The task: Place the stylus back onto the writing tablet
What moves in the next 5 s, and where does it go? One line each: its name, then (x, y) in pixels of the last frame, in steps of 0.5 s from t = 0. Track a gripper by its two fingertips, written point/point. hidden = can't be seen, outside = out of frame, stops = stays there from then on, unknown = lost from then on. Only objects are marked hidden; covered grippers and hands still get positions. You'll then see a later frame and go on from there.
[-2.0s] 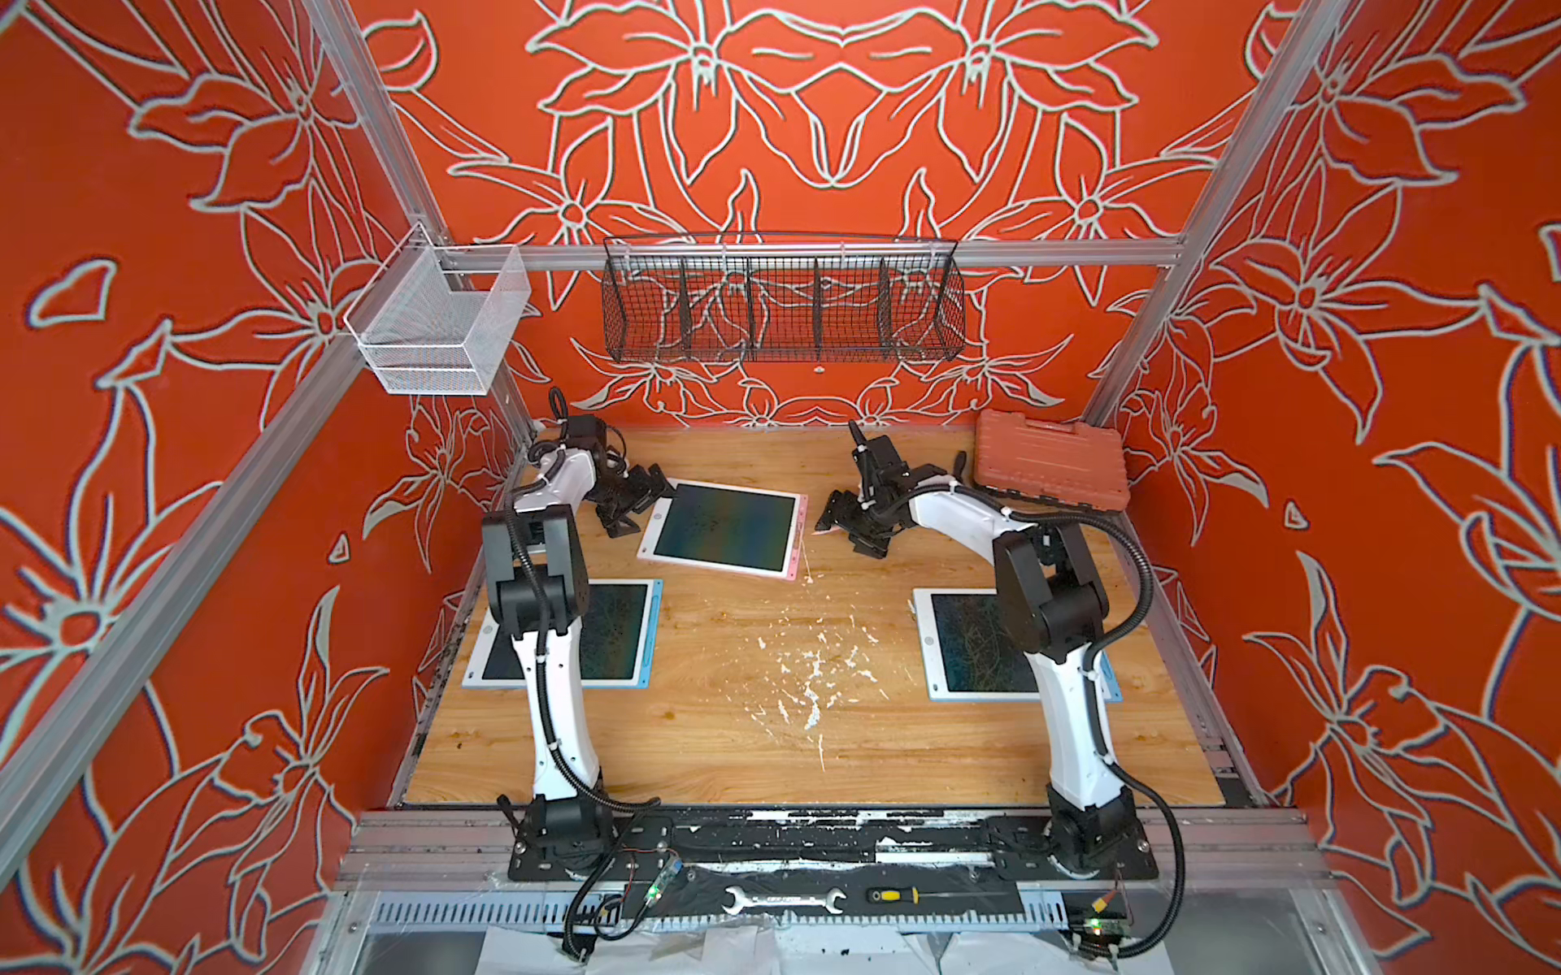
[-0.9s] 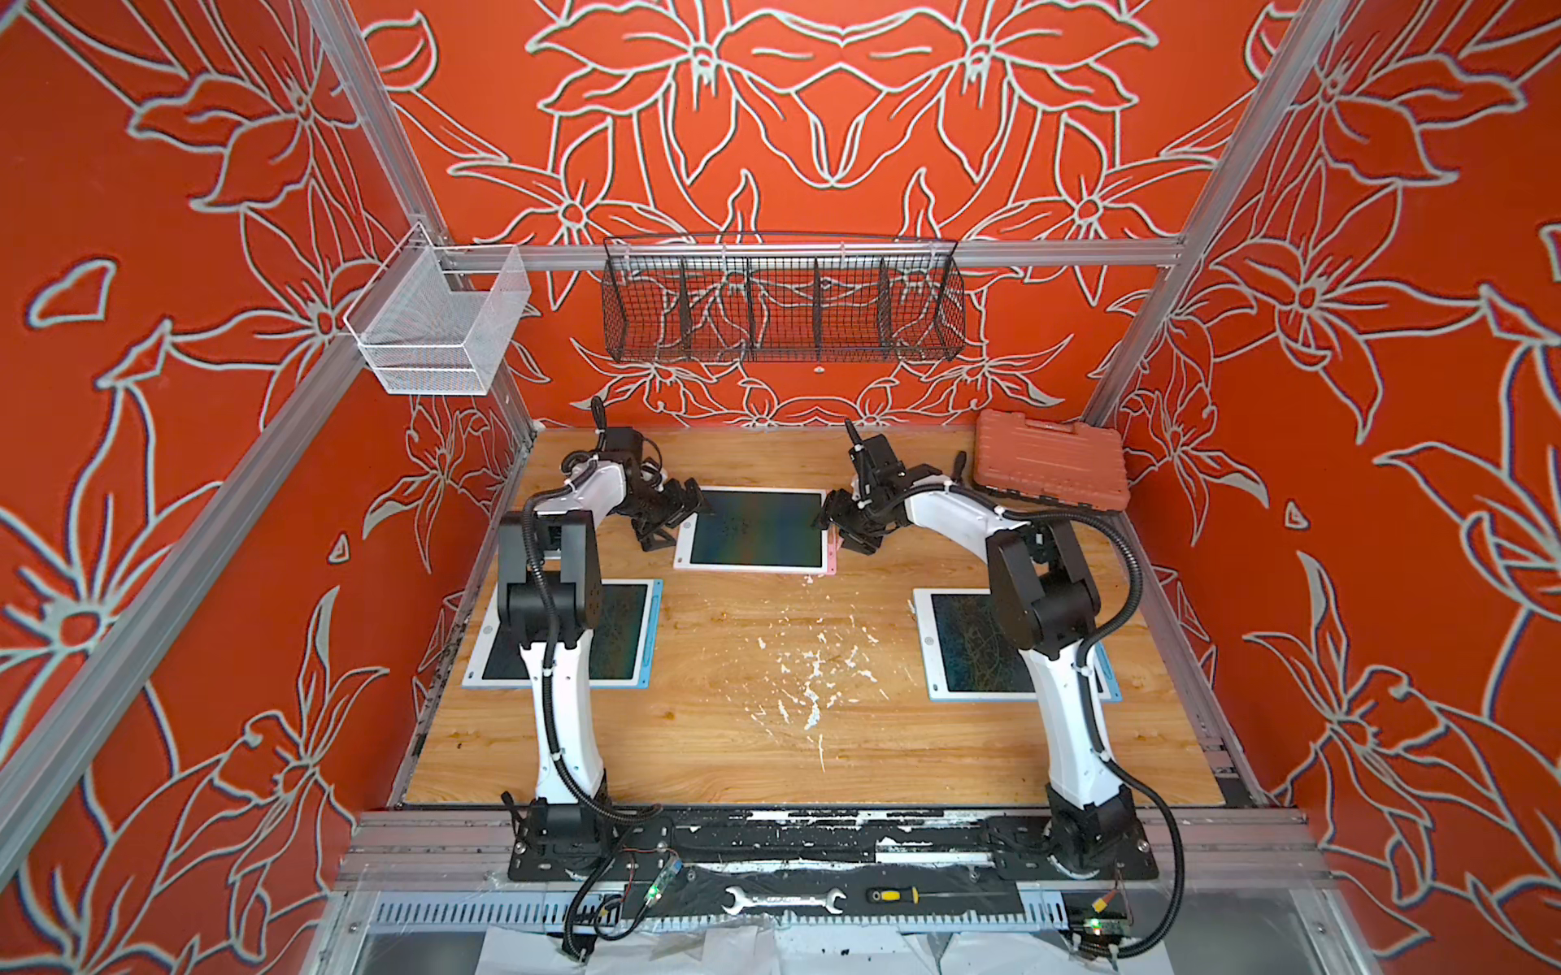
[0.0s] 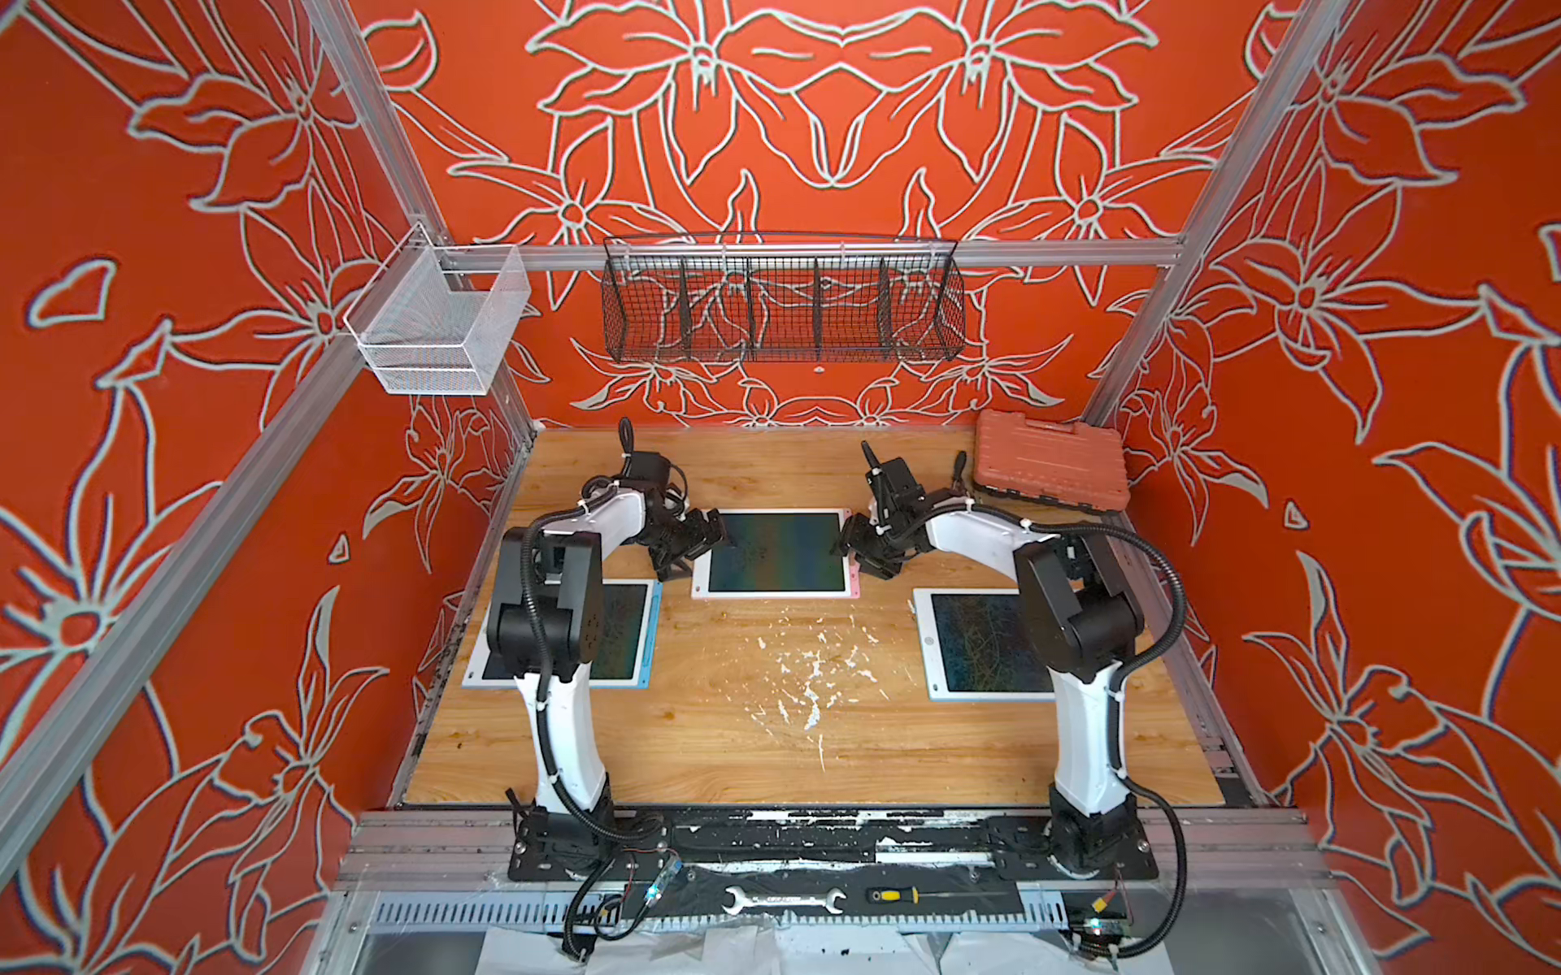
pink-edged writing tablet: (776, 553) (785, 580) (783, 602) (776, 614) stops
pink stylus: (854, 553) (861, 573) (861, 592) (859, 604) stops
robot's left gripper: (696, 572)/(737, 546) (701, 608)/(745, 582) (695, 634)/(741, 607) (688, 652)/(736, 625) (683, 662)/(731, 634) (681, 663)/(730, 634) (670, 674)/(721, 646) (657, 666)/(712, 640) (656, 650)/(711, 625) (692, 652)/(748, 630) (724, 635)/(779, 619)
robot's right gripper: (830, 555)/(857, 570) (840, 575)/(867, 590) (836, 599)/(866, 611) (831, 616)/(862, 625) (829, 629)/(861, 636) (831, 634)/(863, 641) (837, 640)/(874, 647) (851, 640)/(891, 646) (865, 642)/(906, 648) (867, 628)/(908, 634) (863, 590)/(899, 598)

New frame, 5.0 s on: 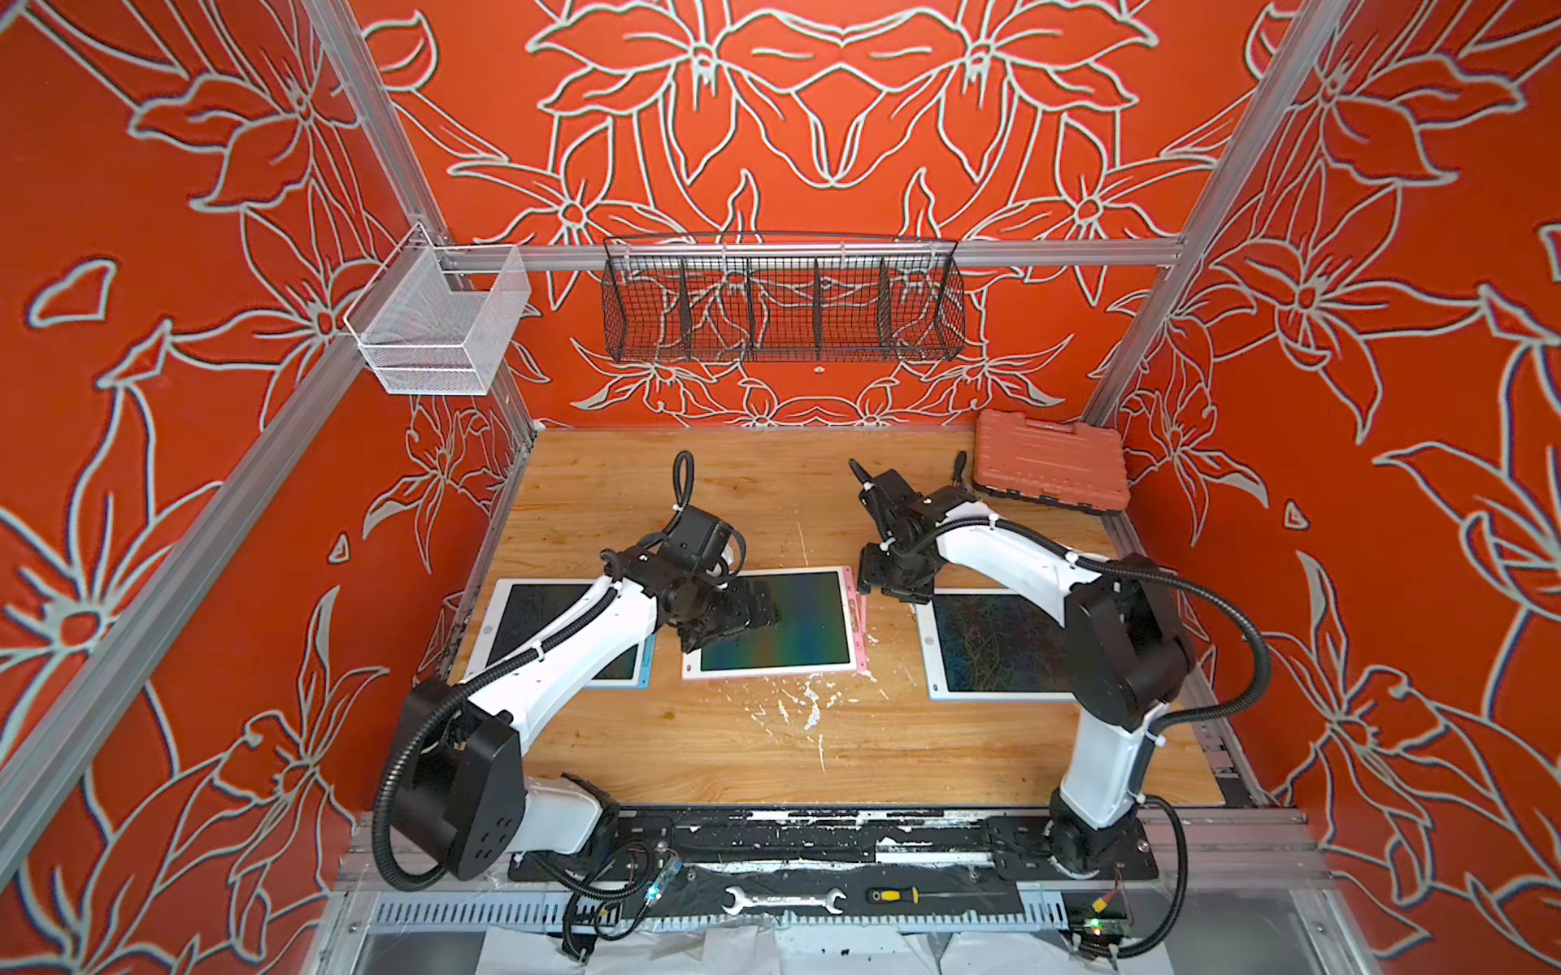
robot's left gripper: (724, 635)/(779, 619) (745, 626)/(798, 619) (750, 612)/(804, 604) stops

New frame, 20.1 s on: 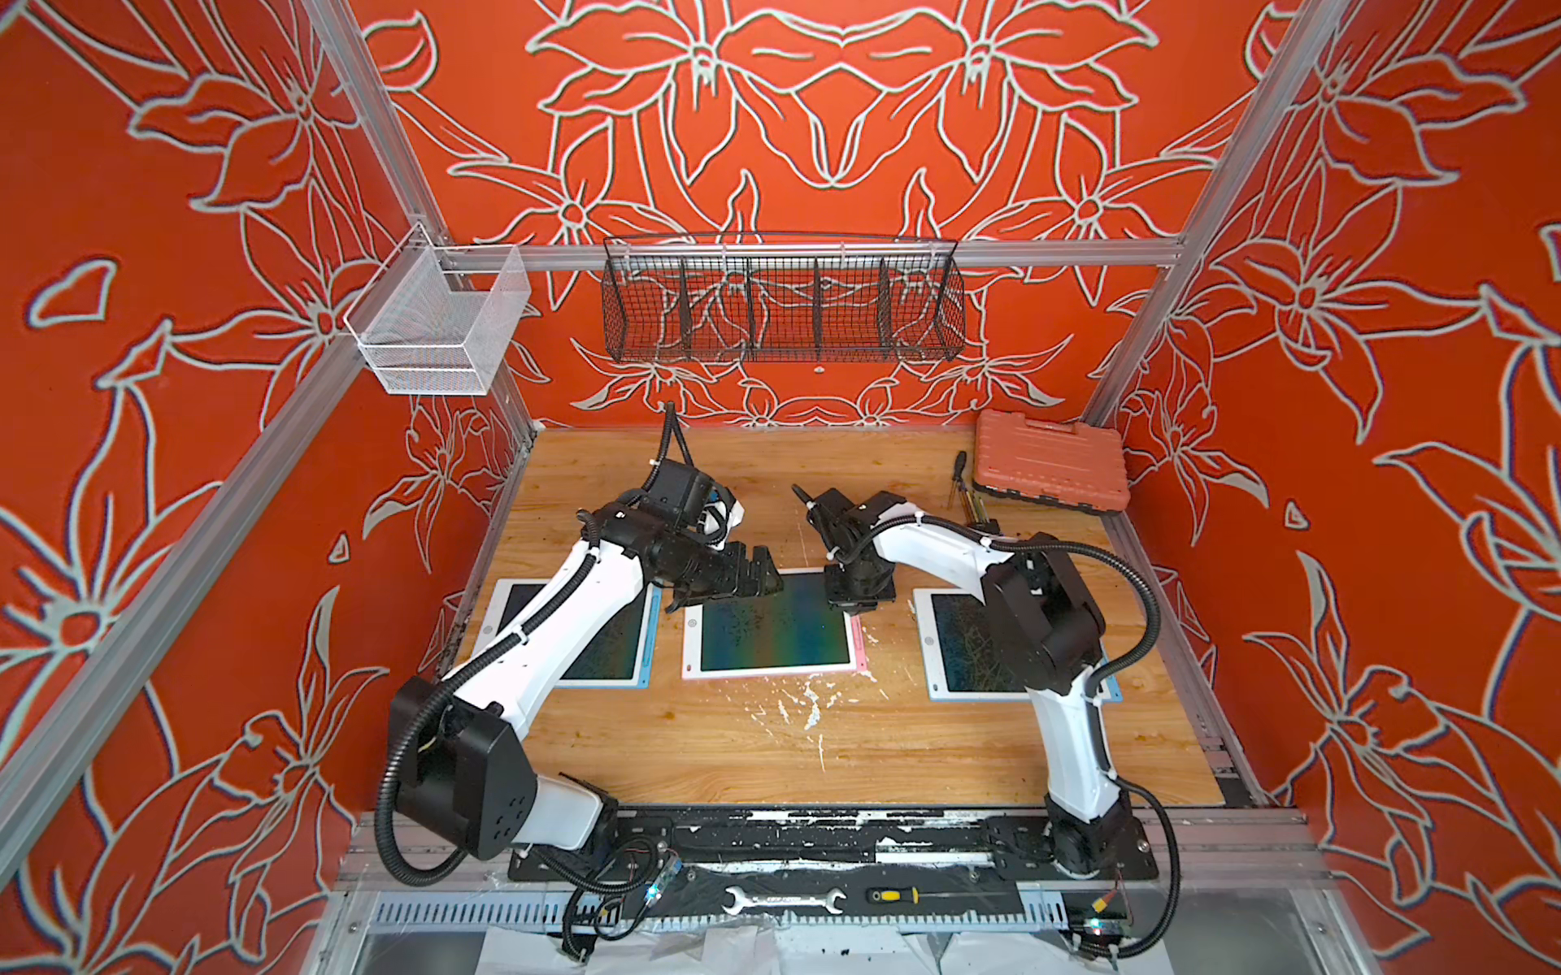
robot's left gripper: (727, 594)/(781, 587) (720, 603)/(774, 593) (705, 572)/(757, 550) (700, 544)/(747, 517) (704, 544)/(748, 518) (701, 566)/(746, 540) (701, 566)/(746, 541) (703, 568)/(748, 544) (703, 574)/(748, 549) (700, 574)/(746, 550) (691, 540)/(739, 522)
robot's right gripper: (850, 612)/(854, 612) (828, 573)/(838, 573) (816, 557)/(825, 557) (821, 551)/(829, 552) (819, 554)/(827, 555) (820, 555)/(828, 556) (824, 563)/(831, 564) (825, 568)/(832, 569) (824, 571)/(831, 572) (825, 572)/(832, 572) (814, 524)/(824, 524)

